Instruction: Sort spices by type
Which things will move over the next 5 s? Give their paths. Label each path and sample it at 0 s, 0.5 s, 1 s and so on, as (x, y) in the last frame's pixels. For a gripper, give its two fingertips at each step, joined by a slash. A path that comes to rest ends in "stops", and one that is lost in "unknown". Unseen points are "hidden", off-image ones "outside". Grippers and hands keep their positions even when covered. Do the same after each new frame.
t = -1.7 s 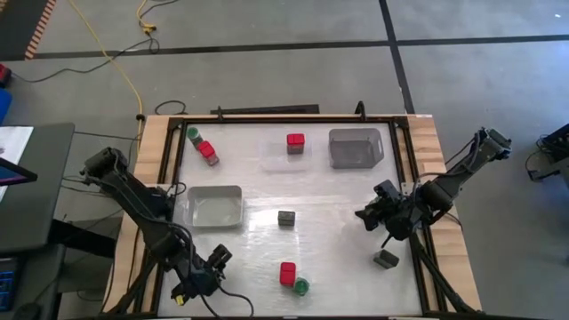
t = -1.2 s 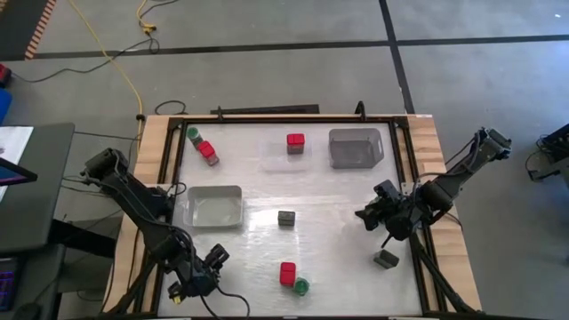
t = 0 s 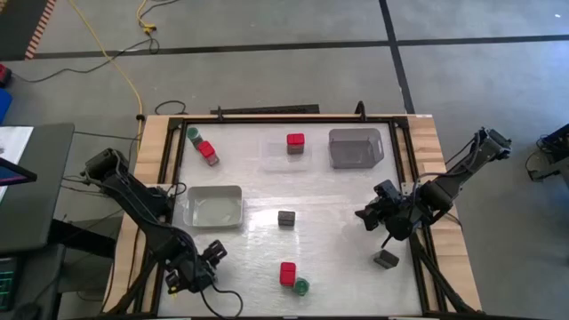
robot's left gripper: (214, 271)/(200, 281) (215, 274)/(204, 283) (213, 275)/(205, 281) (222, 269)/(216, 277) (245, 247)/(242, 256) (233, 199)/(233, 208) (205, 195)/(204, 202) (206, 193)/(205, 201) (207, 190)/(207, 198) stops
robot's right gripper: (355, 213)/(365, 207) (355, 213)/(366, 207) (355, 213)/(366, 207) (355, 213)/(366, 207) (354, 211)/(365, 205) (352, 207)/(363, 202) (346, 201)/(357, 198) (342, 197)/(353, 195) stops

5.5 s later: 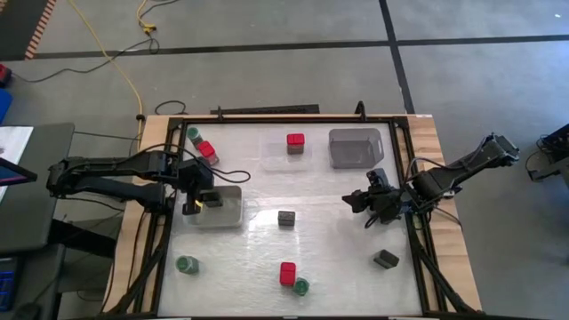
robot's left gripper: (208, 189)/(207, 198) (209, 188)/(208, 197) (221, 184)/(222, 193) (228, 193)/(228, 199) (224, 196)/(224, 201) (219, 196)/(219, 201) (216, 200)/(216, 204) (217, 201)/(217, 206) (228, 189)/(228, 194) (229, 177)/(229, 183) (248, 193)/(248, 198)
robot's right gripper: (341, 198)/(352, 196) (341, 198)/(352, 196) (341, 198)/(352, 196) (341, 198)/(352, 196) (341, 198)/(352, 196) (341, 198)/(352, 195) (341, 198)/(352, 195) (341, 198)/(352, 195) (342, 198)/(352, 195) (341, 193)/(352, 190) (337, 178)/(348, 176)

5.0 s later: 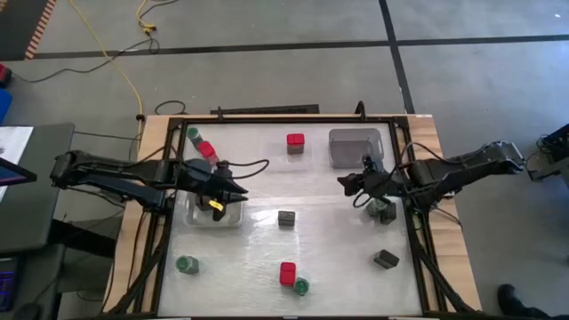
green-lidded spice jar: (376, 207) (376, 207) (376, 207) (376, 207) (376, 207) (376, 207) (376, 207) (376, 206) (376, 206) (371, 189) (357, 149)
robot's right gripper: (337, 178)/(348, 176) (335, 168)/(348, 166) (324, 165)/(337, 165) (324, 168)/(339, 162) (340, 177)/(347, 161) (374, 209)/(372, 189) (378, 217)/(371, 197) (381, 216)/(373, 197) (379, 212)/(374, 200) (372, 192)/(369, 178) (356, 149)/(354, 136)

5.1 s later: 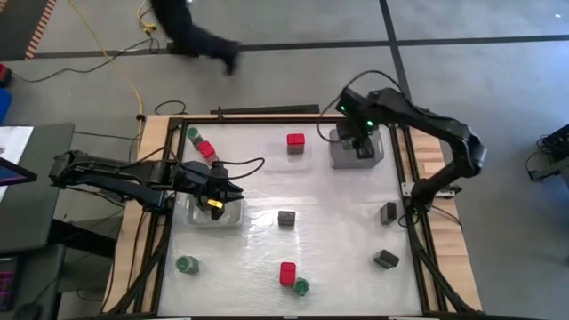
robot's right gripper: (353, 146)/(351, 133) (347, 145)/(346, 135) (344, 147)/(344, 137) (346, 146)/(345, 135) (346, 145)/(345, 134) (346, 144)/(346, 133) (346, 144)/(346, 132) (346, 144)/(346, 133) (346, 145)/(346, 132) (347, 141)/(347, 128) (351, 128)/(359, 117)

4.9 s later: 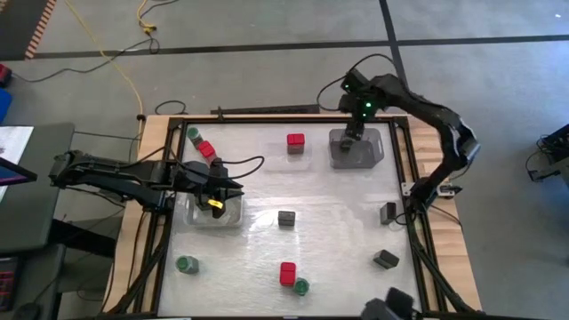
robot's left gripper: (243, 187)/(244, 192) (243, 187)/(244, 192) (243, 191)/(244, 196) (242, 192)/(242, 197) (242, 192)/(242, 197) (242, 192)/(242, 197) (241, 190)/(242, 197) (241, 189)/(242, 198) (240, 189)/(241, 198) (241, 189)/(242, 198) (239, 176)/(243, 182)
robot's right gripper: (350, 131)/(356, 118) (362, 130)/(373, 120) (359, 145)/(372, 138) (343, 172)/(357, 166) (335, 207)/(350, 198) (329, 231)/(343, 222) (322, 238)/(336, 228) (315, 242)/(331, 230) (309, 231)/(324, 219) (310, 235)/(322, 220) (323, 240)/(334, 223)

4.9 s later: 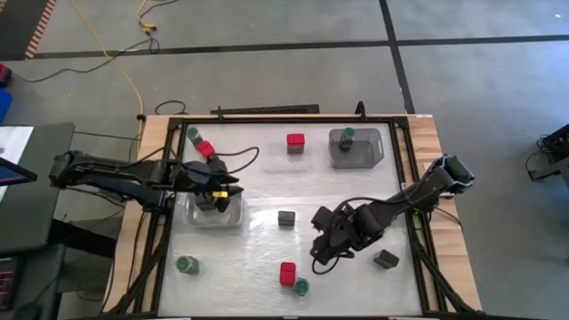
robot's left gripper: (240, 180)/(243, 188) (236, 164)/(242, 168) (232, 156)/(239, 158) (225, 134)/(233, 136) (236, 130)/(244, 131) (231, 133)/(244, 132) (232, 136)/(246, 135) (232, 135)/(246, 136) (231, 135)/(245, 138) (217, 143)/(232, 141) (205, 132)/(220, 132)
robot's right gripper: (316, 241)/(327, 225) (349, 235)/(357, 218) (352, 216)/(359, 201) (345, 198)/(354, 184) stops

